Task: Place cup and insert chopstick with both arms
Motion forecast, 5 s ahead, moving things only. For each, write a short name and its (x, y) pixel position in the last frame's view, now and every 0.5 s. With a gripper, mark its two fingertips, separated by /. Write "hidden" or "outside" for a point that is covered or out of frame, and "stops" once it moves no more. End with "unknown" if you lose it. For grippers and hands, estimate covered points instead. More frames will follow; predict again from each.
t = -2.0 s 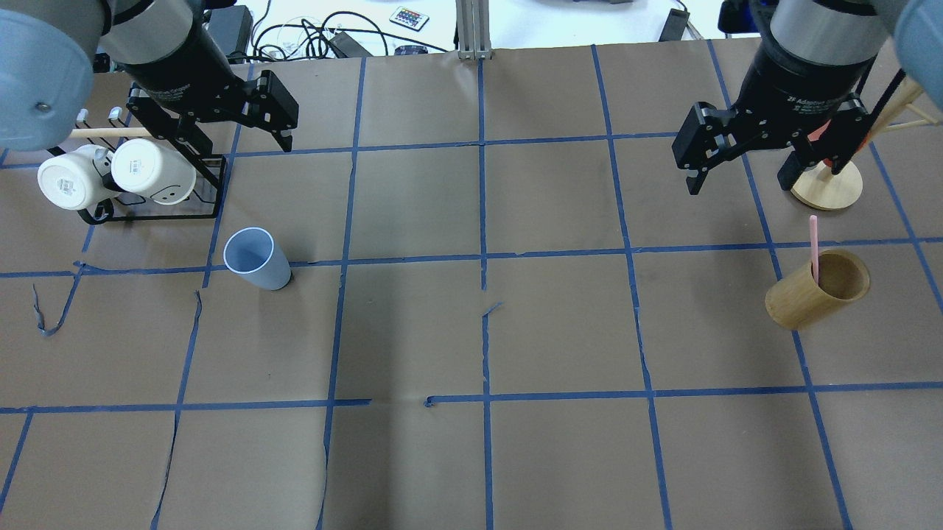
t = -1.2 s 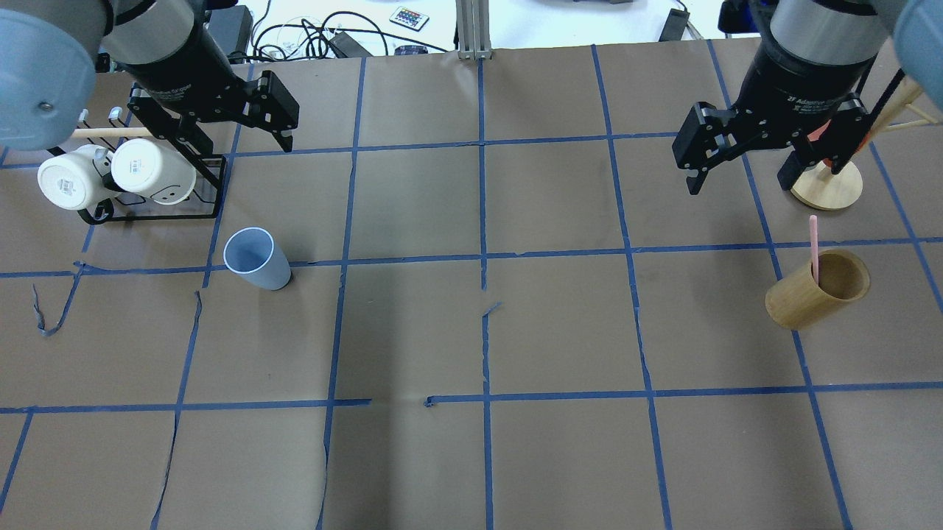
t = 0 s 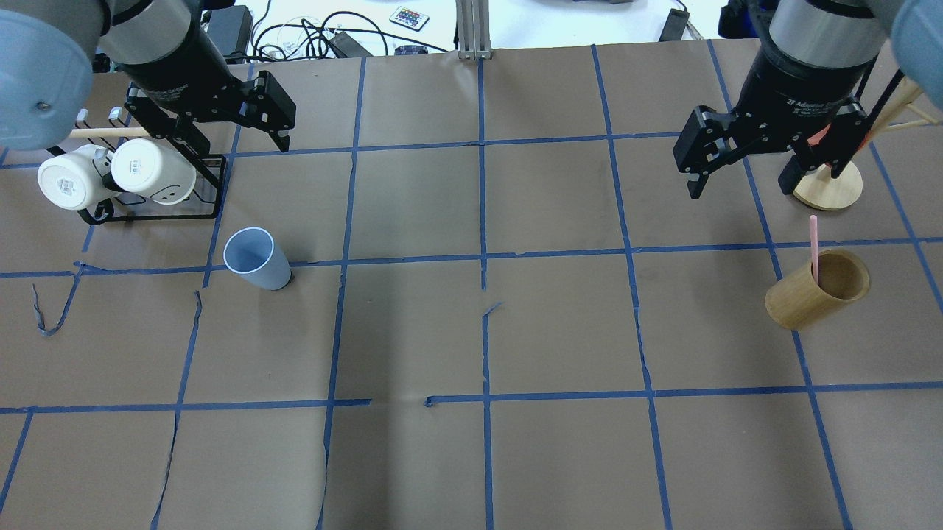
light blue cup: (256, 259) (256, 259) (256, 259) (256, 259) (256, 259) (254, 255) (331, 237) (401, 241) (468, 247) stops
pink chopstick: (815, 265) (815, 265) (815, 265) (815, 265) (815, 265) (815, 265) (812, 268) (808, 273) (805, 279) (821, 285) (839, 279)
bamboo holder cup: (816, 290) (816, 290) (816, 290) (816, 290) (816, 290) (816, 290) (816, 290) (814, 304) (811, 318) (793, 352) (793, 352)
robot's left gripper: (211, 151)/(283, 145) (190, 172)/(256, 171) (166, 221)/(224, 218) (186, 240)/(239, 233) (205, 253)/(241, 248) (230, 250)/(233, 250) (297, 235)/(300, 234) (413, 239)/(416, 239) (447, 247)/(450, 247) (451, 249)/(458, 248) (433, 215)/(478, 205)
robot's right gripper: (694, 192)/(778, 189) (719, 185)/(803, 186) (784, 189)/(868, 199) (796, 220)/(875, 223) (782, 236)/(857, 237) (786, 234)/(829, 235) (790, 234)/(811, 235) (795, 228)/(816, 229) (804, 231)/(813, 231) (827, 215)/(835, 216) (843, 208)/(851, 208)

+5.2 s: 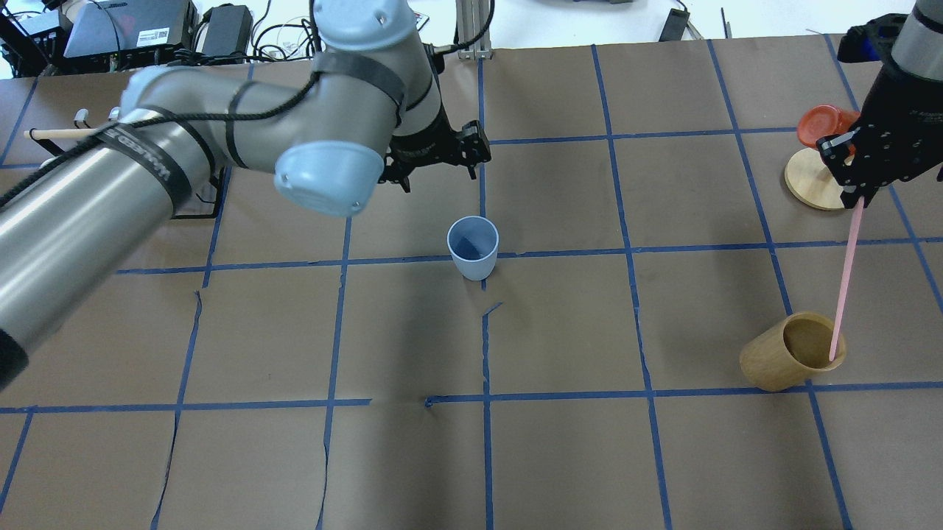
pink chopstick: (846, 277) (843, 218) (748, 149) (652, 104) (550, 117) (478, 146) (478, 160) (481, 164) (480, 170) (486, 187) (496, 213)
robot's left gripper: (408, 184)/(467, 171) (296, 107)/(362, 101) (197, 100)/(266, 100) (200, 123)/(272, 117) (210, 138)/(283, 130) (210, 142)/(283, 133) (211, 143)/(284, 134) (211, 143)/(284, 134) (212, 145)/(284, 136) stops
robot's right gripper: (848, 203)/(856, 203) (865, 137)/(874, 137) (806, 54)/(814, 55) (645, 24)/(654, 24) (517, 51)/(525, 52) (478, 87)/(486, 88) (480, 103)/(488, 104) (485, 109)/(492, 110) (484, 113)/(491, 115) (486, 127)/(494, 129) (470, 92)/(525, 101)

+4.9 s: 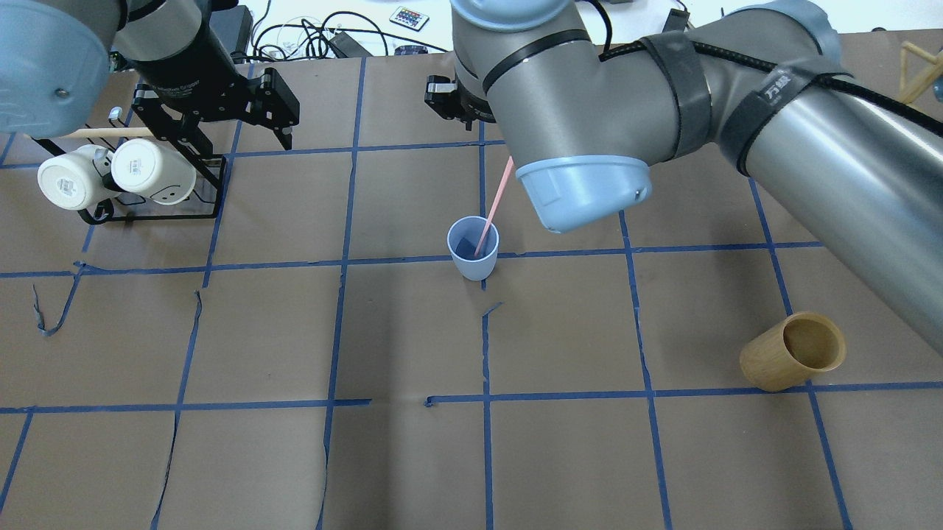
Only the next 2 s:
robot's right gripper: (470, 102)/(518, 110) (518, 74)/(595, 86) (612, 97)/(691, 99) (642, 137)/(719, 126) (664, 151)/(743, 139)

